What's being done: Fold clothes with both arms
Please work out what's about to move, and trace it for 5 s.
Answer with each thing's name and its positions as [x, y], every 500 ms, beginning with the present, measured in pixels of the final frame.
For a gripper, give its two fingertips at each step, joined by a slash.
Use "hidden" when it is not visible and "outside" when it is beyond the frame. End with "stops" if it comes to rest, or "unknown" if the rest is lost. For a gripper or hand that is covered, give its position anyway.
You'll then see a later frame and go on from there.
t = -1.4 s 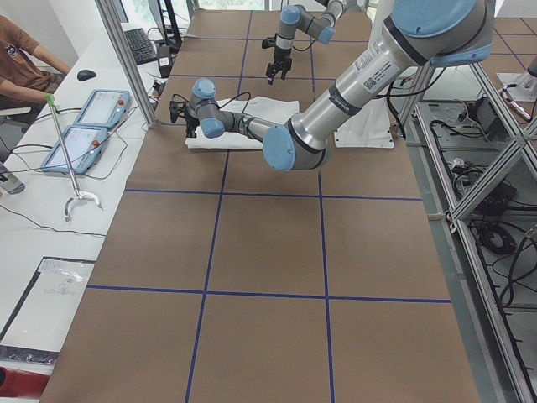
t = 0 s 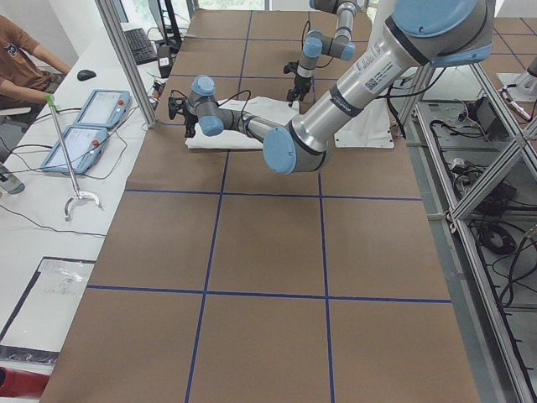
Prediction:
robot's left gripper: [187, 138]/[187, 126] [188, 139]/[187, 127] [188, 140]/[188, 128] [190, 138]/[190, 126] [219, 135]/[217, 123] [271, 138]/[267, 126] [304, 144]/[298, 133] [307, 148]/[301, 138] [305, 149]/[300, 140] [304, 150]/[300, 142] [304, 149]/[301, 144]

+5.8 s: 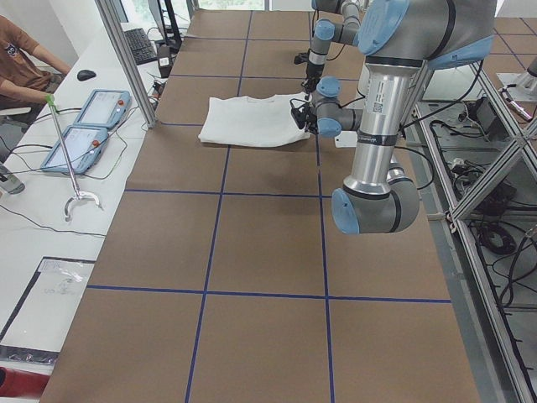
white garment: [255, 121] [253, 120] [252, 120] [248, 118] [243, 117] stops
robot's left gripper: [306, 131]/[305, 131] [311, 106]/[311, 106] [278, 100]/[278, 100] [241, 112]/[241, 112] [225, 119]/[225, 119] [210, 132]/[208, 121] [207, 140]/[207, 123] [195, 167]/[204, 150] [183, 216]/[200, 198] [182, 256]/[201, 233] [201, 268]/[217, 243]
robot's right gripper: [306, 101]/[307, 100] [308, 89]/[309, 89] [279, 75]/[280, 75] [253, 79]/[254, 79] [232, 86]/[233, 85] [213, 84]/[221, 82] [206, 67]/[216, 62] [224, 40]/[229, 34] [253, 24]/[252, 17] [260, 17]/[259, 11] [260, 13]/[259, 6]

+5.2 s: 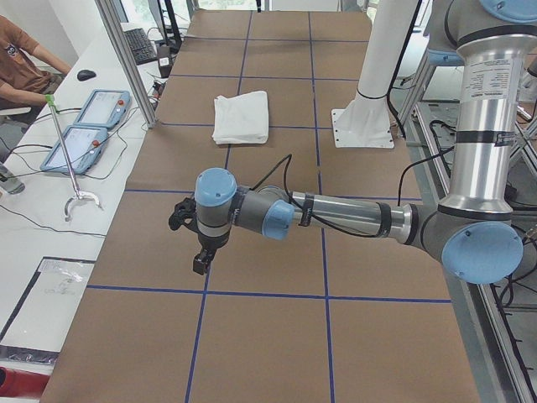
robot's left gripper: [205, 271]/[221, 245] [212, 264]/[227, 239] [211, 256]/[227, 231] [210, 253]/[226, 229] [209, 259]/[225, 234] [208, 266]/[224, 241] [212, 272]/[227, 247] [216, 274]/[229, 248] [216, 273]/[229, 247] stops

